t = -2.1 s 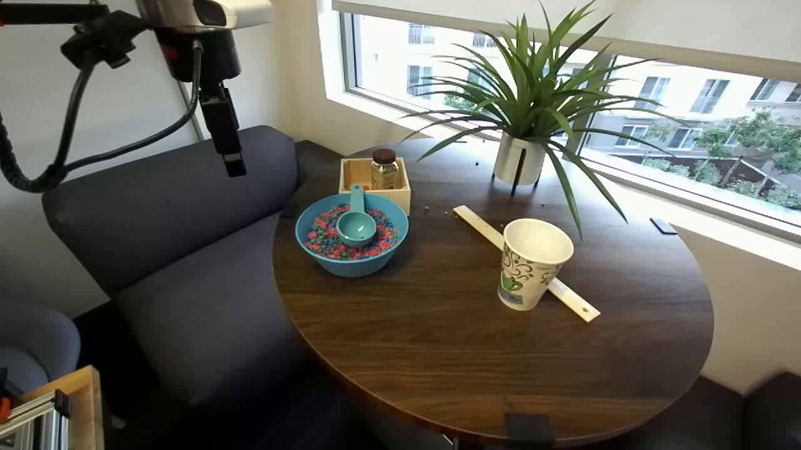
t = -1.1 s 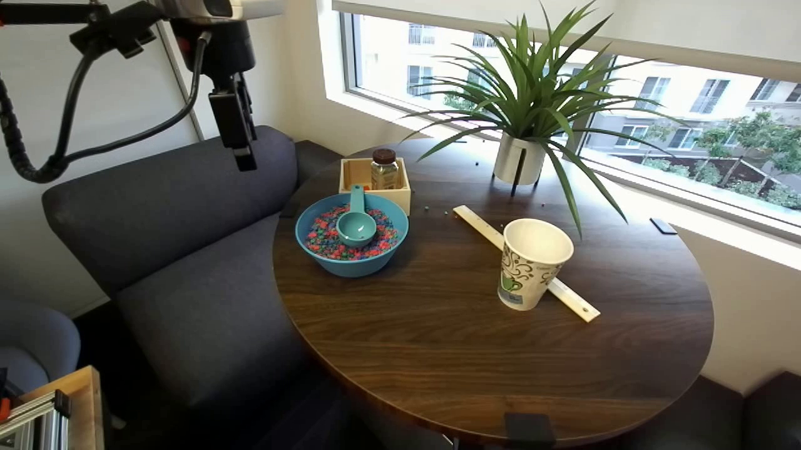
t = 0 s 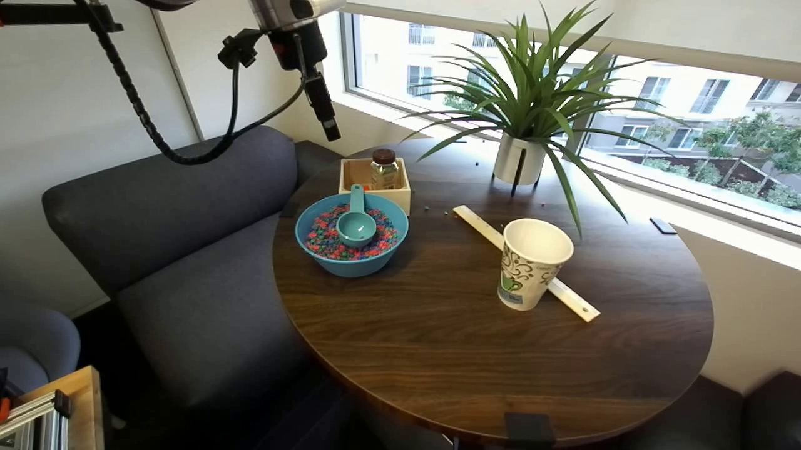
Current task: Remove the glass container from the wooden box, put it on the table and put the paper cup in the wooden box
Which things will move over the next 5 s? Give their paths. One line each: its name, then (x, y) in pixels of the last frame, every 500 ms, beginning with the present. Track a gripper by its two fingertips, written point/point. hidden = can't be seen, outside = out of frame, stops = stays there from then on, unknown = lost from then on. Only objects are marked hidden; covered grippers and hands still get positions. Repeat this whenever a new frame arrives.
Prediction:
glass spice jar with brown lid: (384, 174) (384, 174) (385, 174) (387, 173) (389, 173) (392, 159) (397, 141) (400, 129) (400, 214) (399, 298) (412, 305)
gripper: (337, 138)/(330, 122) (357, 143)/(342, 129) (390, 158)/(372, 144) (398, 157)/(380, 143) (400, 162)/(379, 147) (399, 179)/(381, 166) (397, 177)/(385, 168) (412, 120)/(401, 110) (437, 169)/(434, 156) (398, 304)/(412, 284) (404, 328)/(427, 308)

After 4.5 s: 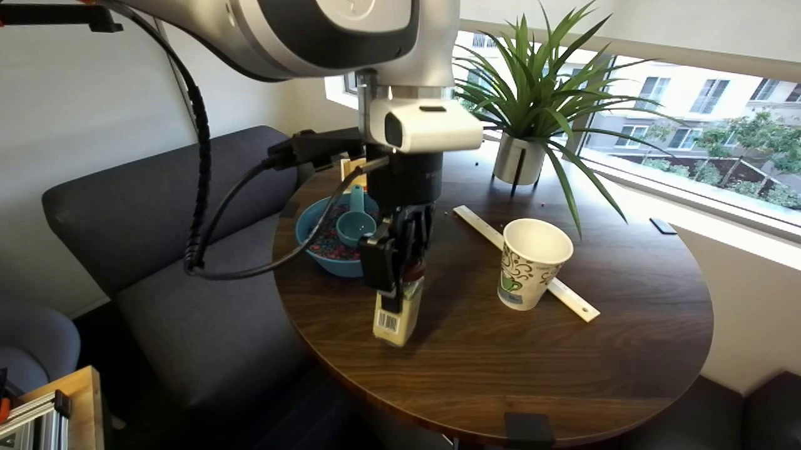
glass spice jar with brown lid: (399, 304) (413, 305) (427, 306) (441, 307) stops
patterned paper cup: (532, 262) (532, 262) (532, 262) (532, 262) (532, 262) (532, 262) (532, 262) (535, 260) (537, 258) (533, 150) (398, 58)
gripper: (396, 309)/(411, 289) (407, 328)/(430, 307) (422, 321)/(452, 295) (406, 298)/(452, 256) (427, 237)/(482, 190) (446, 232)/(487, 192) (483, 256)/(522, 223) (499, 268)/(526, 249) (516, 261)/(518, 259) (524, 153)/(526, 152) (376, 54)/(377, 53)

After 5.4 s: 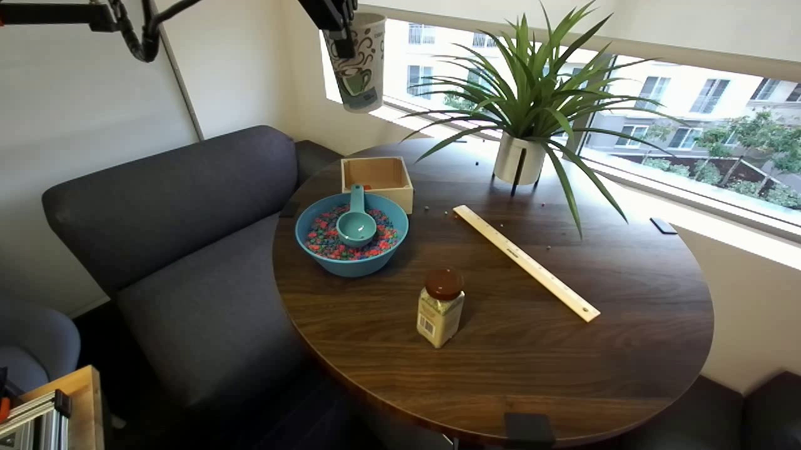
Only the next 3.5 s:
patterned paper cup: (357, 63) (332, 84) (338, 130) (357, 144) (368, 154) stops
gripper: (349, 58)/(350, 57) (327, 82)/(327, 81) (336, 127)/(336, 126) (360, 142)/(361, 141) (364, 156)/(365, 155) (359, 162)/(365, 149) (357, 163)/(367, 138) (367, 110)/(378, 79)

